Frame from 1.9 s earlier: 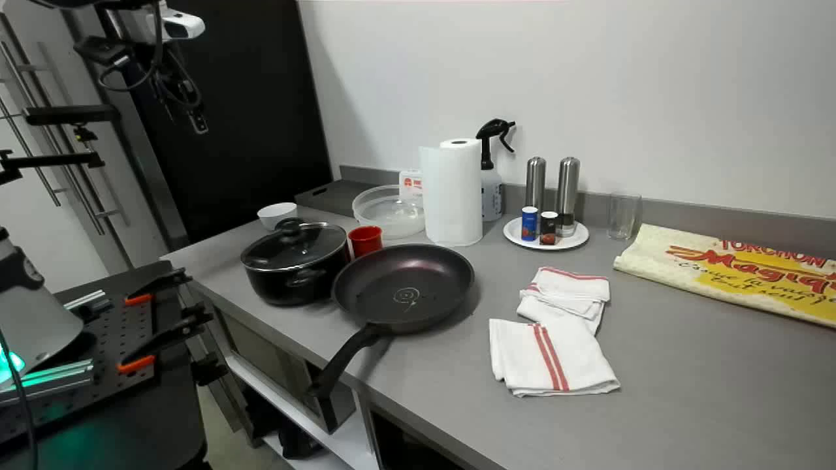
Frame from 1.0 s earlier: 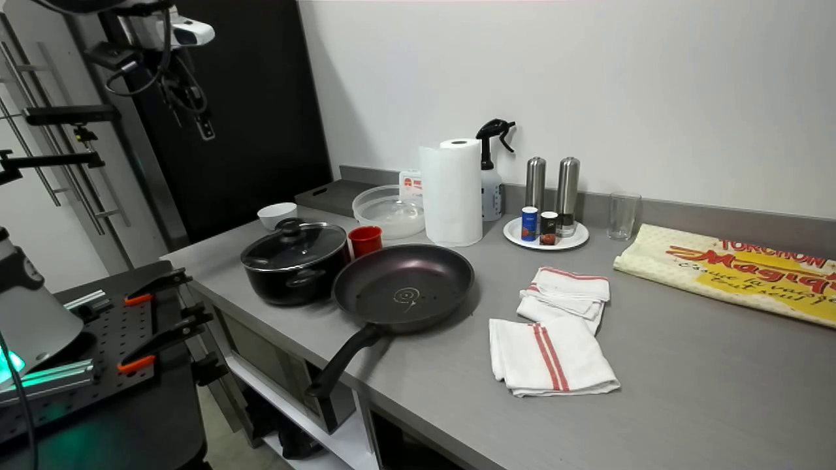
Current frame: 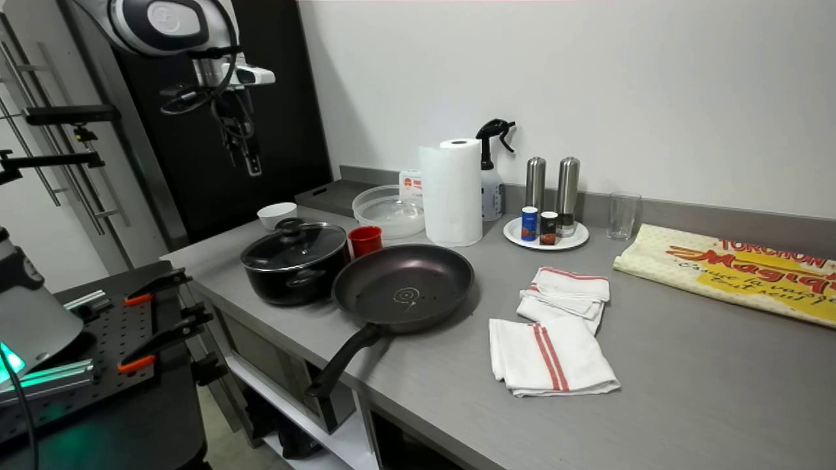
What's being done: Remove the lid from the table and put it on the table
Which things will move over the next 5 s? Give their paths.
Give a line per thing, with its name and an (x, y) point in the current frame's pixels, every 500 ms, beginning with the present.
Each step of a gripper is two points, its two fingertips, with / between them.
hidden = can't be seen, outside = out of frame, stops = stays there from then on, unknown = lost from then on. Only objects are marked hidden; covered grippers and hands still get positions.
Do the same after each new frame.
gripper: (258, 173)/(243, 166) (269, 194)/(256, 188) (283, 210)/(271, 204) (298, 221)/(286, 216) (303, 226)/(291, 221) (306, 228)/(294, 223) (304, 229)/(291, 225) stops

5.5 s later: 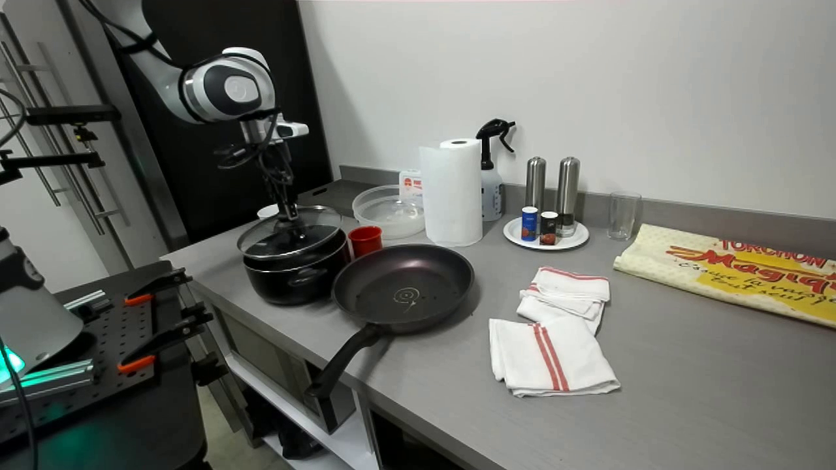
glass pot lid with black knob: (290, 231) (289, 221) (287, 217) (281, 212) (273, 207) (268, 208) (264, 210) (258, 213) (253, 216) (251, 219) (249, 222)
gripper: (296, 218)/(288, 215) (294, 205)/(286, 203) (292, 202)/(284, 201) (286, 197)/(278, 197) (277, 191)/(268, 192) (271, 191)/(262, 193) (270, 194)/(260, 197) (264, 196)/(254, 200) (257, 199)/(246, 203) (257, 199)/(246, 204) (254, 206)/(243, 210)

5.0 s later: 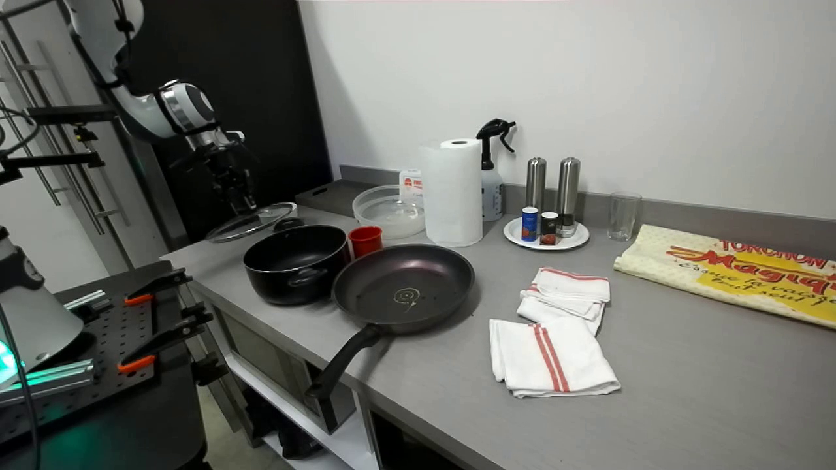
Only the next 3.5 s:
glass pot lid with black knob: (249, 222) (243, 227) (237, 232) (239, 237) (246, 242) (254, 247) (256, 253) (257, 259)
gripper: (254, 206)/(243, 210) (248, 210)/(236, 215) (243, 214)/(231, 219) (245, 220)/(232, 225) (255, 224)/(242, 228) (262, 230)/(249, 233) stops

